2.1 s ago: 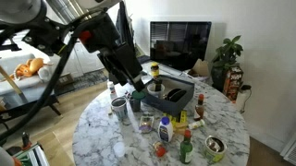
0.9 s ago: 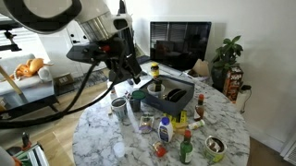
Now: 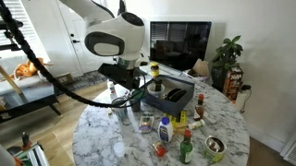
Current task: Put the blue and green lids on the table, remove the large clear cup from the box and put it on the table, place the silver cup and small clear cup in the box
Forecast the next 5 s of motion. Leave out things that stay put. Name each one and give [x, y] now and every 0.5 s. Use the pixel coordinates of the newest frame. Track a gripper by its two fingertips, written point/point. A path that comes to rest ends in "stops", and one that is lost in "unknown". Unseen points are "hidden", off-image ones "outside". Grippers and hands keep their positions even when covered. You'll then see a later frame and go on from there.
green lid: [138, 95] [138, 95] [138, 95] hidden hidden hidden hidden hidden hidden [121, 123] [124, 130]
blue lid: [138, 96] [138, 96] hidden hidden hidden hidden hidden hidden hidden [121, 124] [126, 131]
gripper: [131, 91]/[116, 83] [132, 94]/[118, 85] [136, 98]/[126, 88] [141, 104]/[133, 93] [143, 103]/[138, 92] [143, 100]/[141, 94] [145, 95]/[145, 94] [151, 95]/[151, 94] [144, 105]/[143, 103] [128, 119]/[127, 118] [133, 130]/[130, 127]

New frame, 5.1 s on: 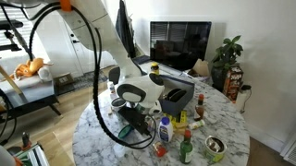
large clear cup: hidden hidden hidden [156, 93] [156, 93] [156, 93] [156, 93] [155, 91] [150, 87] [133, 84] [117, 82]
gripper: [134, 129]/[130, 126] [148, 118]/[136, 111] [159, 94]/[146, 87] [162, 92]/[152, 84] [164, 95]/[155, 87] [165, 98]/[159, 91] [163, 98]/[161, 96] [161, 95]/[161, 94] [163, 83]/[163, 82] [155, 71]/[155, 71] [128, 77]/[128, 76]

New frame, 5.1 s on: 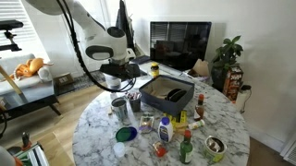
large clear cup: [113, 81] [99, 86] [94, 90] [85, 96] [89, 100] stops
gripper: [121, 78]/[121, 78] [107, 81]/[107, 81] [104, 86]/[103, 86] [93, 92]/[92, 92] [97, 95]/[96, 95] [104, 91]/[95, 91] [113, 81]/[100, 81] [118, 87]/[104, 86] [119, 89]/[105, 90] [122, 93]/[108, 97] [127, 95]/[114, 100]

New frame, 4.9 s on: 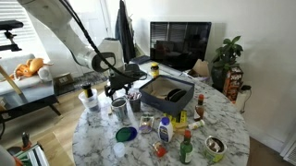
silver cup: [120, 108] [120, 108] [120, 108] [121, 109] [124, 108] [124, 104] [123, 93] [123, 86] [130, 79] [140, 74] [146, 80]
small clear cup: [134, 101] [134, 101] [134, 101] [134, 101] [136, 101] [136, 98] [136, 88] [137, 82] [144, 76] [153, 73] [158, 82]
gripper: [126, 95]/[113, 100] [130, 95]/[118, 101] [134, 98]/[122, 104] [133, 102]/[127, 106] [132, 103]/[130, 104] [132, 100]/[130, 101] [132, 86]/[130, 87] [132, 84]/[130, 84] [139, 75]/[137, 75] [152, 72]/[150, 73] [156, 81]/[154, 81]

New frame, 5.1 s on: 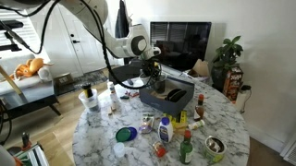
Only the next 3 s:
silver cup: [147, 81] [147, 88] [148, 91] stops
small clear cup: [159, 83] [159, 91] [159, 93] [159, 95] stops
gripper: [156, 82]/[154, 82] [155, 90]/[154, 90] [155, 93]/[154, 93] [157, 96]/[151, 94] [162, 88]/[152, 86] [161, 79]/[151, 77] [155, 71]/[145, 69]

